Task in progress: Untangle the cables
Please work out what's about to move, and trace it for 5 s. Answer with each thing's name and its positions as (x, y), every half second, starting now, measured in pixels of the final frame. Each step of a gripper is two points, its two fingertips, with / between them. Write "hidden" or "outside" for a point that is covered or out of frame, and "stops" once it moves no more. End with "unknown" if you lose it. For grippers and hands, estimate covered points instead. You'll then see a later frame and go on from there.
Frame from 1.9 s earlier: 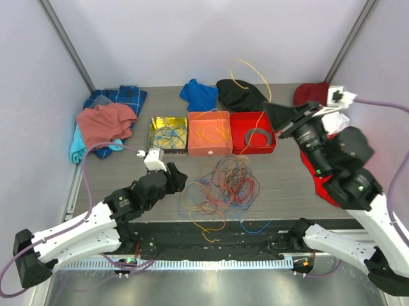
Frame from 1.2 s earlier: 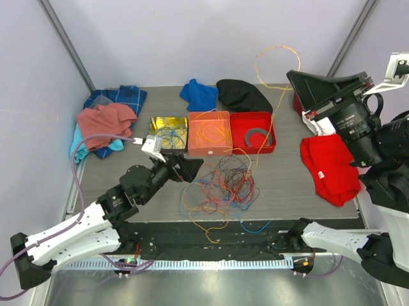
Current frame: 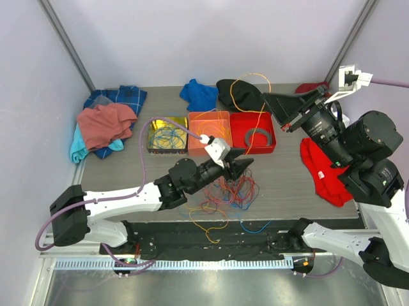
yellow-orange cable: (252, 115) (210, 121) (176, 71) (215, 99) (209, 113) (211, 122) (213, 129) (213, 130) (213, 129) (212, 128) (214, 131)
robot's left gripper: (246, 150)/(253, 158) (219, 104)/(219, 104) (199, 51)/(200, 51) (213, 80)/(213, 80) (213, 93)/(213, 93) (215, 108)/(216, 108) (218, 122)/(219, 122) (215, 123)/(222, 124) (199, 114)/(215, 117) (201, 108)/(201, 108) (204, 125)/(205, 125)
robot's right gripper: (265, 93)/(265, 93) (263, 125)/(276, 122) (250, 148)/(262, 147) (257, 154)/(268, 153) (258, 156)/(270, 155) (257, 158)/(270, 157) (255, 160)/(268, 159) (255, 161)/(268, 159) (254, 161)/(267, 160) stops

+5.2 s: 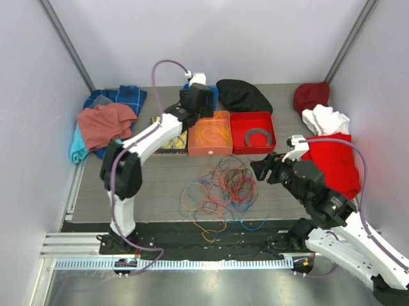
light blue cable: (197, 198) (197, 198) (197, 198) (197, 198) (197, 198) (197, 198) (197, 198) (196, 197) (189, 180) (181, 161) (171, 138)
yellow-orange cable: (204, 212) (204, 212) (204, 212) (204, 212) (204, 212) (204, 212) (204, 212) (203, 211) (194, 201) (190, 191) (193, 181)
robot's left gripper: (191, 108)/(209, 109) (192, 157)/(212, 160) (184, 192)/(198, 192) (192, 197)/(200, 197) (187, 198)/(198, 196) (182, 202)/(193, 200) (185, 201)/(195, 199) (193, 198)/(201, 197) (191, 189)/(191, 189) (161, 124)/(161, 124) (168, 91)/(168, 91)
robot's right gripper: (251, 163)/(265, 162) (255, 166)/(268, 166) (248, 169)/(260, 170) (247, 169)/(259, 169) (247, 170)/(258, 171) (234, 183)/(245, 181) (223, 196)/(234, 193) (226, 191)/(236, 188) (227, 190)/(237, 187) (229, 185)/(239, 183) (234, 184)/(244, 182)

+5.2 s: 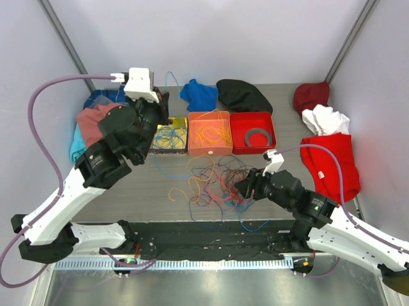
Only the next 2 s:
light blue cable: (167, 131) (164, 120) (165, 125) (167, 131) (170, 137)
robot's left gripper: (167, 91)/(167, 91) (166, 97)/(166, 97) (166, 95)/(166, 95) (166, 102)/(166, 102) (175, 128)/(175, 128)
robot's right gripper: (236, 184)/(246, 182) (240, 184)/(252, 181) stops

